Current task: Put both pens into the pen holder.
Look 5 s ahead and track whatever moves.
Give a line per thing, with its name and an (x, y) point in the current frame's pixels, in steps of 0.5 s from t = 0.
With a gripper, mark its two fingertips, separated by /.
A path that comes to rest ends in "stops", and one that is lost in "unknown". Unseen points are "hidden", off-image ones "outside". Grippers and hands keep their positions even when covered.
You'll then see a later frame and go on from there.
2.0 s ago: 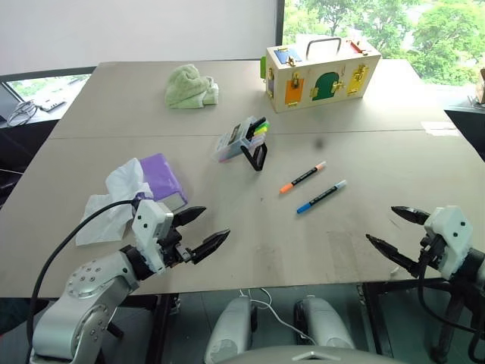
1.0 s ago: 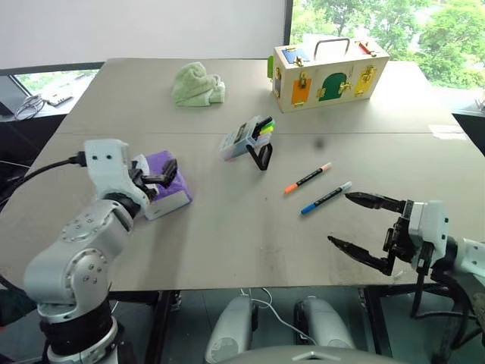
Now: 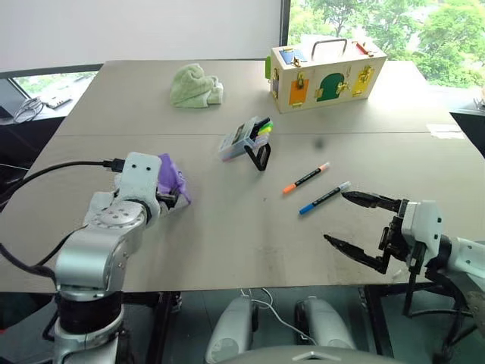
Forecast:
purple tissue pack with white tissue: (144, 191) (114, 194) (80, 193) (122, 185) (152, 190) (145, 189) (117, 187) (89, 184) (76, 191) stops
left gripper: (155, 178)/(174, 184) (112, 184)/(127, 187) (80, 180)/(92, 182) (131, 155)/(153, 156) (163, 161)/(184, 166) (131, 164)/(158, 166) (103, 177)/(123, 179) (76, 190)/(88, 193) (14, 199)/(22, 205) outside (281, 171)/(300, 195)
right gripper: (341, 193)/(324, 235) (337, 192)/(320, 234) (332, 186)/(314, 227) (339, 191)/(320, 229) (347, 195)/(325, 231) (344, 192)/(323, 228) (337, 191)/(317, 228) (331, 190)/(312, 228) (326, 187)/(308, 225) (345, 189)/(321, 222) (378, 198)/(345, 221)

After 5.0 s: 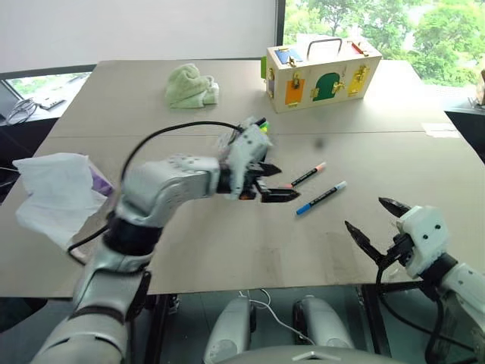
blue marker pen: (324, 198) (324, 198) (330, 199) (344, 132) (358, 65) (321, 70) (311, 84) (301, 90) hidden hidden (252, 136)
left gripper: (281, 171)/(300, 195) (318, 184)/(337, 209) (330, 187)/(345, 208) (343, 125)/(353, 138) (355, 63)/(361, 67) (313, 73)/(318, 76) (304, 86)/(309, 90) (289, 89)/(302, 100) (271, 86)/(306, 113) (312, 152)/(333, 174) (311, 174)/(316, 186)
right gripper: (378, 198)/(345, 221) (370, 223)/(339, 249) (374, 227)/(344, 253) (382, 202)/(347, 226) (389, 177)/(349, 199) (400, 116)/(371, 151) (417, 103)/(399, 140) (413, 113)/(399, 151) (415, 113)/(399, 151) (425, 133)/(411, 170) (435, 148)/(421, 183)

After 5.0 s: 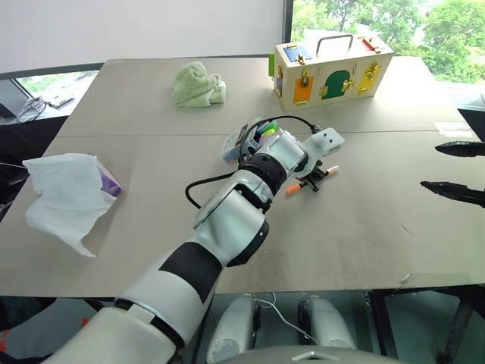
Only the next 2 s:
orange marker pen: (312, 180) (312, 105) (310, 94) (302, 105) (277, 125)
left gripper: (311, 174)/(316, 186) (313, 100)/(317, 107) (311, 90)/(315, 95) (301, 99)/(306, 106) (280, 111)/(288, 123)
right gripper: (435, 148)/(421, 183) (432, 133)/(415, 168) (431, 122)/(413, 159) (431, 124)/(414, 160) (427, 126)/(411, 162)

